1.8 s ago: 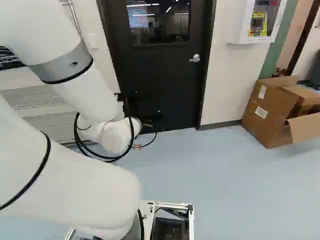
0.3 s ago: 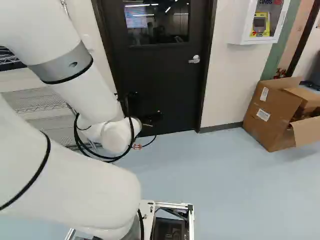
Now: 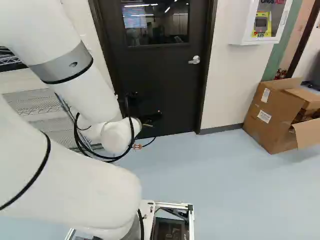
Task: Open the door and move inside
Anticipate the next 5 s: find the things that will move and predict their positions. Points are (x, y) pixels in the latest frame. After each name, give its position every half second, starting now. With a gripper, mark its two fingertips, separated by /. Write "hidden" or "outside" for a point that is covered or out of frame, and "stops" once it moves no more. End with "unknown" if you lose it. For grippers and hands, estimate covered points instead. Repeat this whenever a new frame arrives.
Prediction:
black door with window and silver handle: (155, 65) (149, 67) (138, 69) (134, 71) (131, 73) (127, 75) (122, 78) (115, 81) (109, 83) (107, 84) (107, 85)

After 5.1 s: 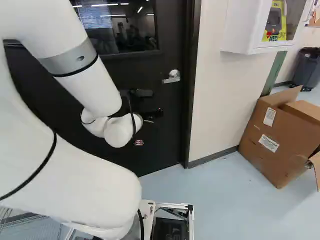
black robot gripper: (158, 110)/(162, 112) (161, 103)/(165, 105) (163, 96)/(168, 98) (165, 89)/(170, 90) (168, 81)/(173, 83) (169, 73)/(174, 75) (167, 69)/(171, 70) (166, 68)/(171, 70) (167, 71)/(171, 73) (167, 77)/(171, 78) (167, 83)/(171, 85)

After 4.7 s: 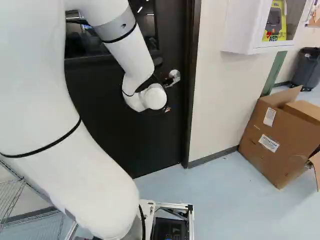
black robot gripper: (167, 79)/(171, 80) (166, 86)/(171, 87) (166, 92)/(170, 94) (166, 96)/(170, 97) (166, 97)/(171, 98) (166, 96)/(171, 98) (167, 95)/(171, 96) (167, 90)/(171, 92) (167, 84)/(172, 85) (168, 76)/(173, 78) (167, 71)/(171, 73)

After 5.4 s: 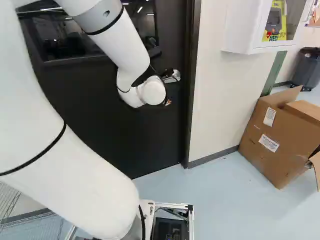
black door with window and silver handle: (106, 85) (106, 85) (106, 85) (106, 85) (106, 85) (106, 85) (105, 85) (104, 84) (103, 83) (101, 82) (99, 80)
black robot gripper: (167, 70)/(171, 71) (167, 70)/(172, 71) (168, 74)/(173, 75) (168, 80)/(173, 81) (169, 85)/(174, 86) (168, 89)/(172, 91) (166, 93)/(171, 94) (164, 94)/(168, 95) (160, 92)/(165, 93) (157, 90)/(161, 91) (153, 88)/(157, 89)

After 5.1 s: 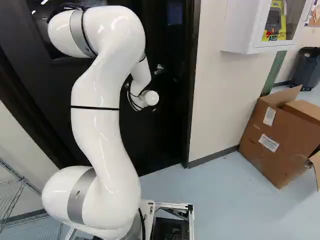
black robot gripper: (153, 88)/(157, 89) (149, 86)/(153, 87) (146, 85)/(150, 86) (146, 85)/(150, 86) (146, 85)/(150, 87) (147, 86)/(151, 88) (147, 88)/(151, 89) (147, 89)/(151, 91) (147, 93)/(151, 94) (148, 97)/(153, 98) (153, 100)/(158, 101)

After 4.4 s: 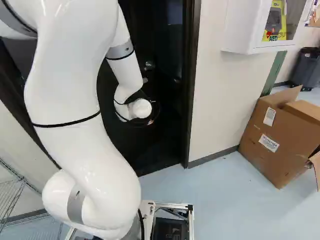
black door with window and silver handle: (94, 77) (94, 77) (94, 77) (94, 77) (94, 78) (94, 78) (96, 80) (100, 82) (105, 84) (107, 86) (108, 87)
black robot gripper: (147, 96)/(151, 97) (152, 99)/(157, 101) (158, 103)/(163, 104) (161, 104)/(166, 106) stops

